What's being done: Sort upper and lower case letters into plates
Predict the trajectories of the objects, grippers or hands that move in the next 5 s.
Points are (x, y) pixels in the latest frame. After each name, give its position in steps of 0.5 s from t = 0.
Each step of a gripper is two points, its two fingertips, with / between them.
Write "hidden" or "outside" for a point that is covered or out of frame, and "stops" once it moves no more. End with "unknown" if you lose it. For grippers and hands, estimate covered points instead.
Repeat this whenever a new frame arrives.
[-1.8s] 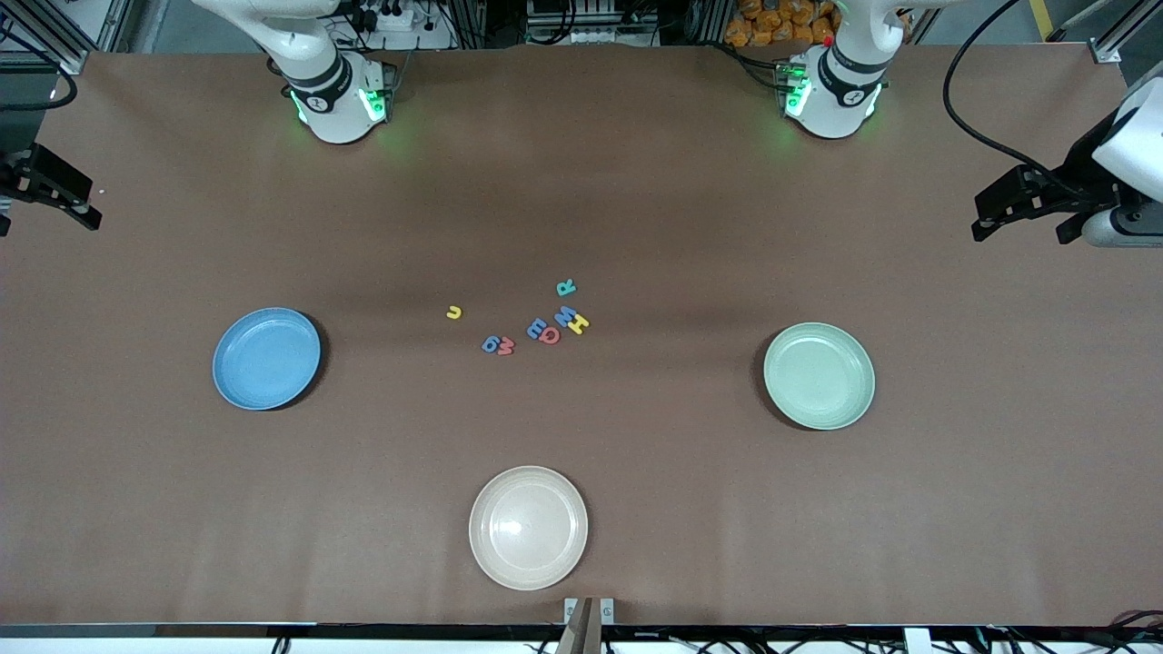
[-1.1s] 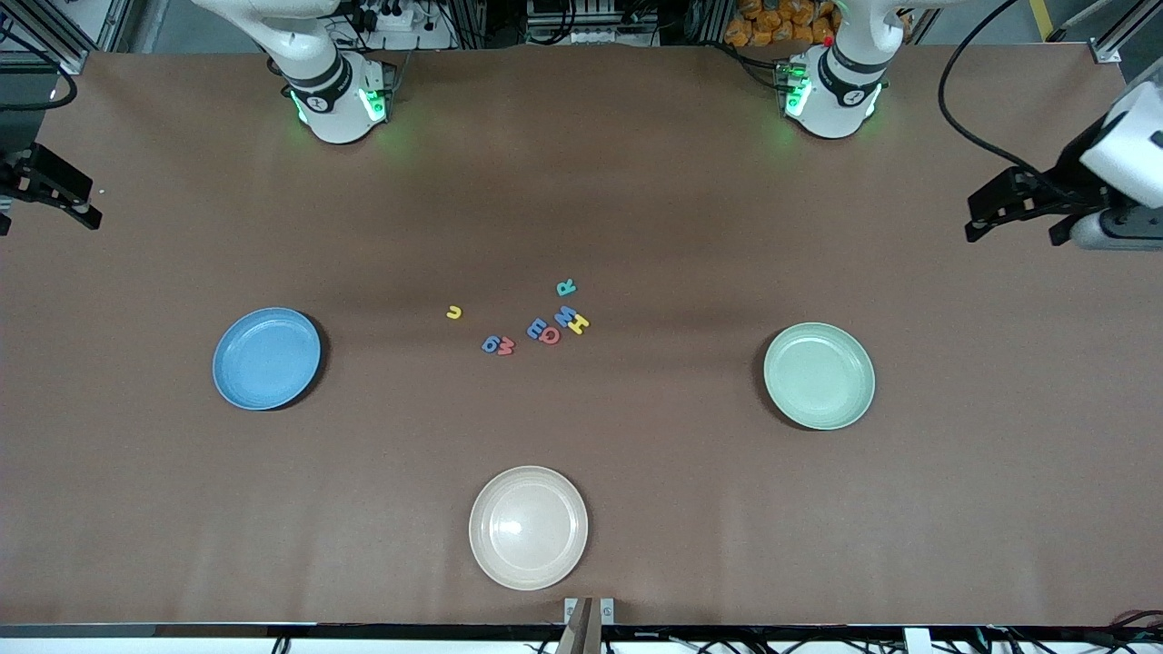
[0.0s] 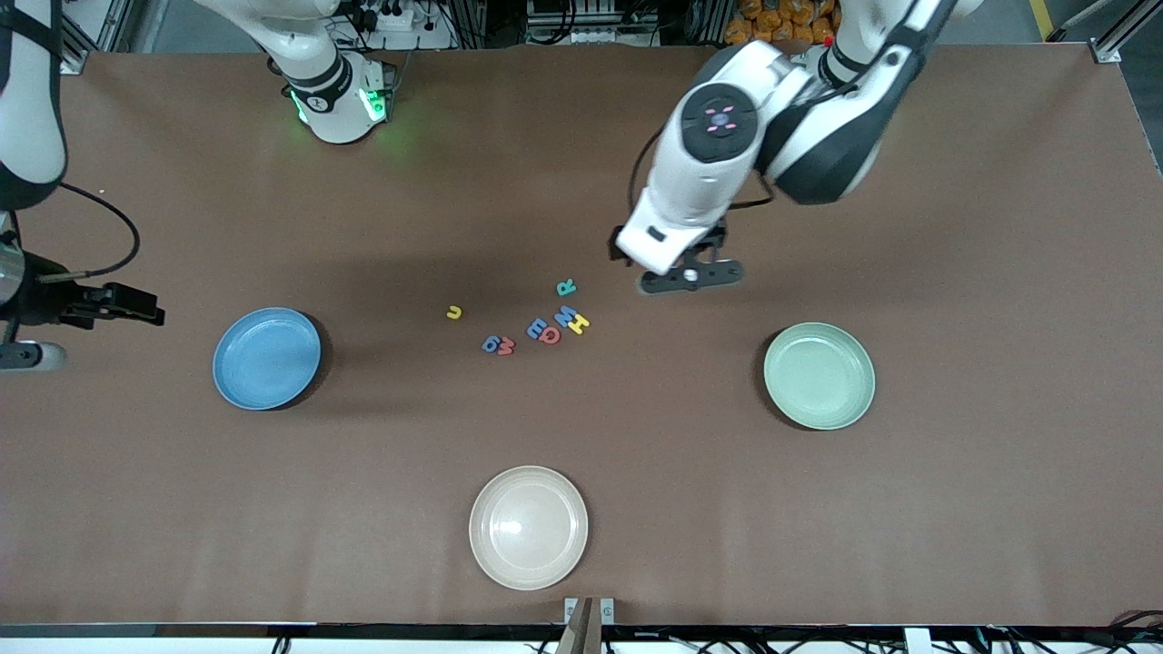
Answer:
robot's left gripper: (629, 263)/(687, 255) (559, 287)/(606, 268) (546, 299)/(588, 280) (546, 300)/(588, 284) (549, 304)/(589, 289) (553, 302)/(584, 291) (553, 300)/(581, 289) (555, 298)/(576, 290) (559, 300)/(576, 294) (589, 316)/(606, 309) (635, 330)/(654, 326)
robot's right gripper: (97, 323)/(161, 319) (136, 348)/(198, 342) (144, 352)/(201, 346) (159, 342)/(216, 333) (156, 341)/(212, 332) (155, 341)/(211, 332) (153, 341)/(210, 332) (150, 340)/(207, 331) (152, 340)/(208, 331) (224, 342)/(279, 337) (342, 343)/(395, 344)

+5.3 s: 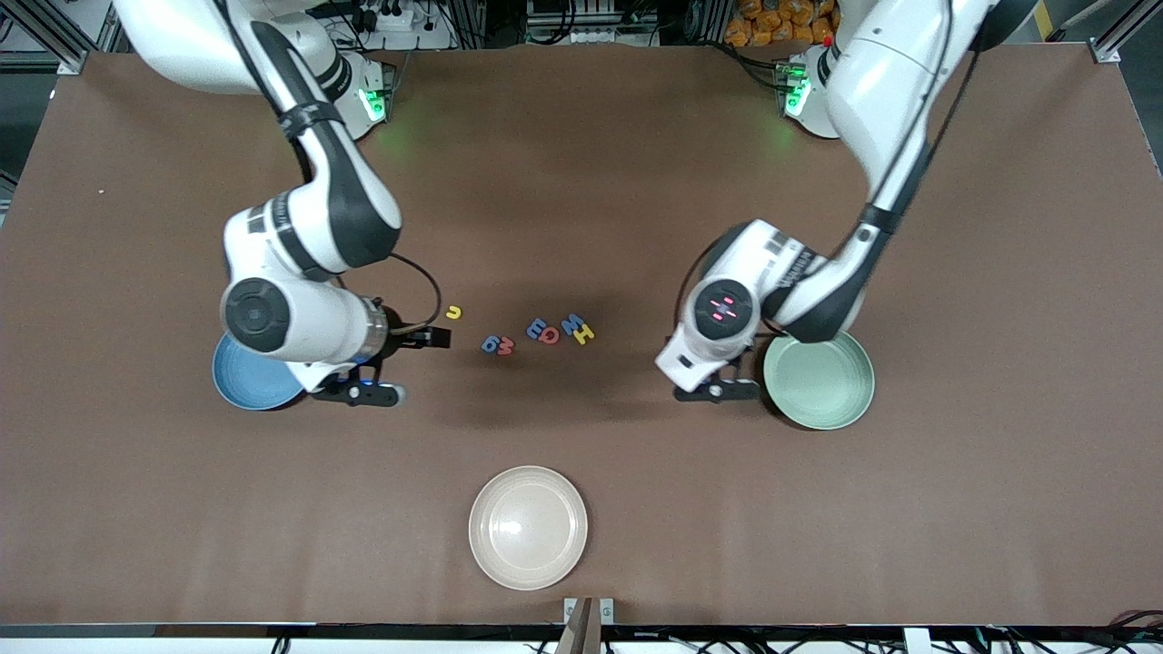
robot's left gripper: (696, 353)/(716, 352) (784, 372)/(804, 375) (776, 368)/(816, 375) (729, 362)/(779, 362) (682, 357)/(730, 343) (633, 355)/(674, 330) (615, 357)/(652, 329) (614, 359)/(652, 332) (614, 359)/(652, 332) (614, 359)/(652, 332) (598, 354)/(637, 329)
robot's right gripper: (390, 335)/(443, 339) (417, 336)/(470, 336) (430, 361)/(475, 335) (482, 345)/(520, 313) (469, 362)/(503, 329) (493, 354)/(526, 321) (521, 343)/(553, 312) (522, 342)/(554, 311) (521, 342)/(553, 311) (530, 336)/(547, 321) (521, 331)/(538, 319)

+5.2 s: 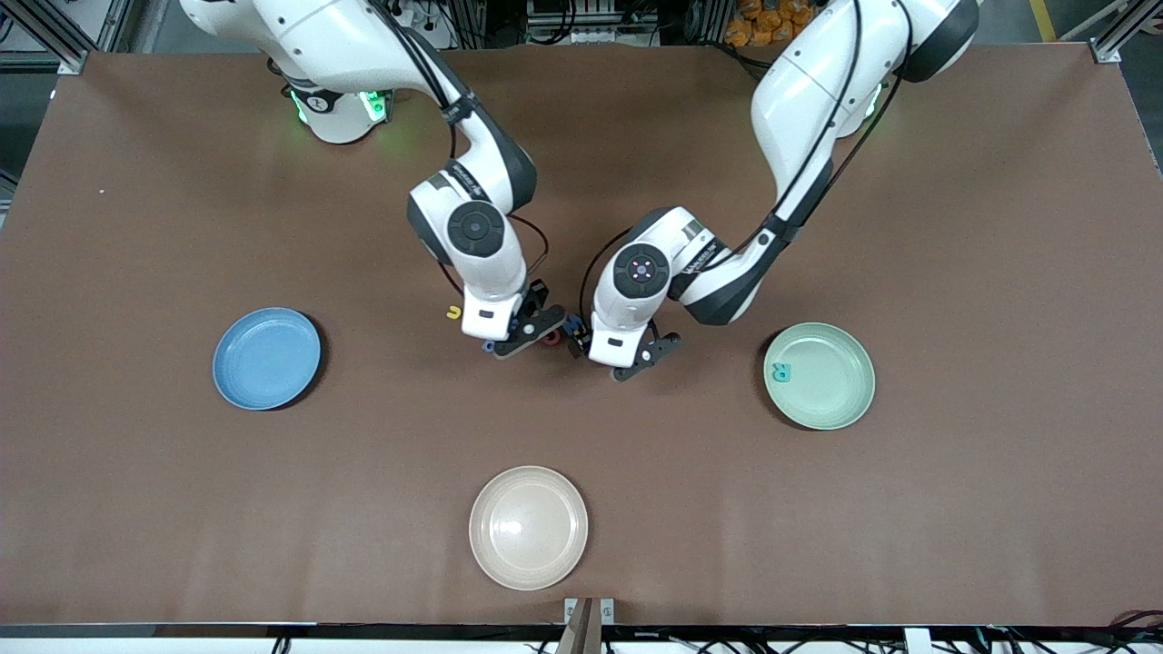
robot's left gripper: (585, 351)/(624, 327) (575, 354)/(610, 327) (571, 351)/(606, 324) (570, 347)/(598, 326) (578, 345)/(591, 335) (653, 372)/(668, 365) (757, 378)/(775, 377) (810, 366)/(832, 367) (770, 361)/(819, 362) (694, 357)/(742, 347) (685, 362)/(731, 348)
robot's right gripper: (508, 331)/(526, 319) (398, 359)/(419, 352) (264, 370)/(287, 367) (236, 361)/(264, 357) (255, 362)/(304, 351) (350, 368)/(397, 345) (451, 361)/(490, 330) (471, 373)/(504, 340) (471, 360)/(504, 328) (486, 362)/(516, 327) (486, 364)/(514, 329)

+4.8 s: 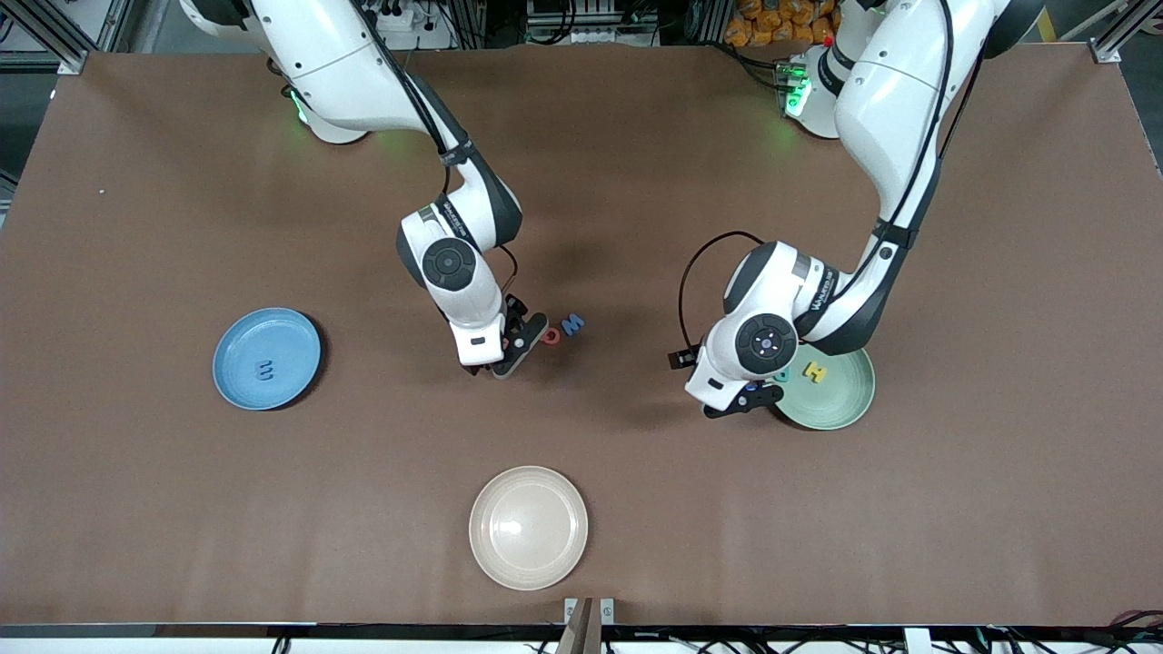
robot's left gripper: (684, 359)/(731, 346) (669, 364)/(714, 346) (653, 370)/(690, 340) (636, 372)/(665, 335) (608, 360)/(635, 322) (571, 331)/(604, 299) (570, 331)/(604, 302) (566, 337)/(599, 307) (566, 337)/(594, 310) (565, 333)/(587, 313) (566, 331)/(583, 315)
robot's right gripper: (486, 364)/(515, 329) (487, 366)/(515, 330) (492, 365)/(513, 338) (498, 360)/(509, 345) (467, 378)/(481, 363) (320, 403)/(338, 392) (257, 387)/(280, 376) (241, 389)/(287, 369) (262, 393)/(307, 369) (320, 398)/(359, 364) (416, 383)/(448, 344)

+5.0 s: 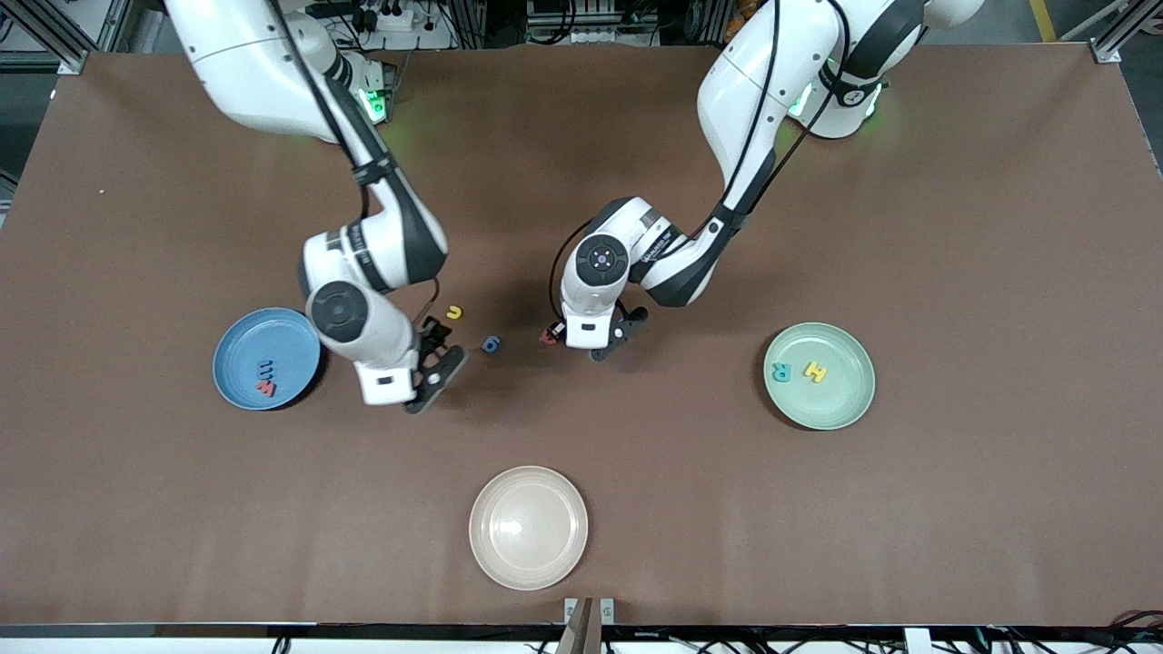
robot's left gripper: (566, 332)/(584, 314) (566, 330)/(580, 316) (579, 339)/(593, 325) (645, 358)/(663, 346) (745, 360)/(766, 352) (802, 348)/(825, 343) (770, 351)/(817, 342) (690, 345)/(736, 328) (626, 349)/(665, 321) (571, 355)/(597, 317) (549, 351)/(567, 310)
robot's right gripper: (411, 385)/(443, 346) (451, 377)/(480, 338) (451, 373)/(478, 335) (454, 363)/(481, 324) (468, 358)/(494, 321) (472, 357)/(499, 321) (474, 360)/(501, 324) (483, 354)/(495, 339) (464, 362)/(477, 348) (316, 377)/(334, 366) (245, 358)/(263, 351)

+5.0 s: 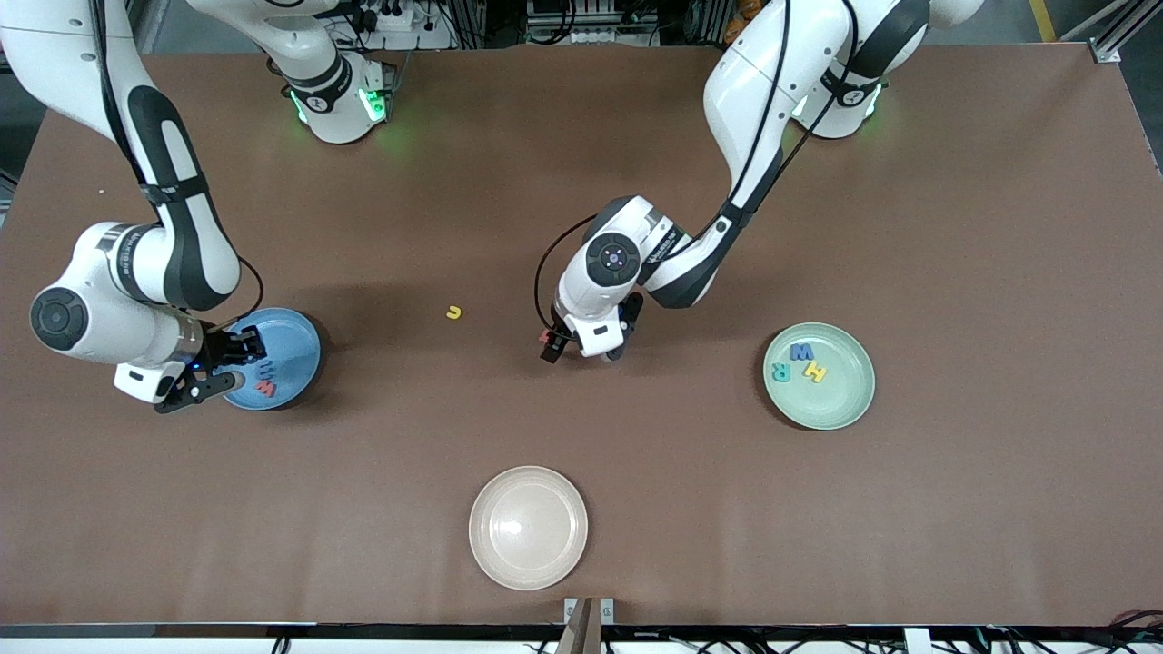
robot's left gripper: (549, 351)/(567, 310) (539, 351)/(555, 310) (541, 349)/(555, 313) (540, 343)/(548, 323) (540, 341)/(546, 326) (541, 341)/(547, 327) (554, 345)/(560, 331) (594, 356)/(601, 341) (684, 359)/(696, 347) (771, 361)/(787, 353) (836, 366)/(853, 363)
robot's right gripper: (244, 360)/(263, 352) (249, 360)/(289, 341) (311, 353)/(353, 330) (392, 338)/(433, 311) (419, 335)/(452, 300) (419, 334)/(448, 298) (432, 330)/(458, 294) (434, 336)/(459, 300) (436, 337)/(459, 305) (443, 331)/(452, 318) (393, 342)/(405, 329)

